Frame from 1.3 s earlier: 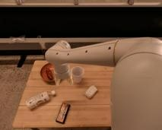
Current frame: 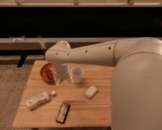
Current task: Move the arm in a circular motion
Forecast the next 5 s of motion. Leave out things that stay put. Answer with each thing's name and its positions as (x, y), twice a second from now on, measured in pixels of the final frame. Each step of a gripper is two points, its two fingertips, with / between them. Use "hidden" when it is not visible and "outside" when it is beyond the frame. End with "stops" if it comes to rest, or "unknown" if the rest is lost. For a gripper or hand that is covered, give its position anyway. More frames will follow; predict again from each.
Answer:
robot's right gripper: (56, 86)/(72, 84) (56, 86)/(72, 84) (56, 86)/(72, 84) (57, 88)/(73, 86) (69, 94)/(86, 96) (89, 90)/(105, 96) (94, 79)/(109, 84) (82, 71)/(96, 75) (66, 70)/(80, 71) (53, 81)/(69, 80) (52, 98)/(71, 97)

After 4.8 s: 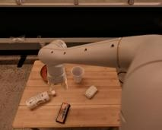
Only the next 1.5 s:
robot's right gripper: (49, 91)/(67, 89) (61, 104)/(81, 106) (86, 104)/(106, 110) (95, 90)/(113, 96)

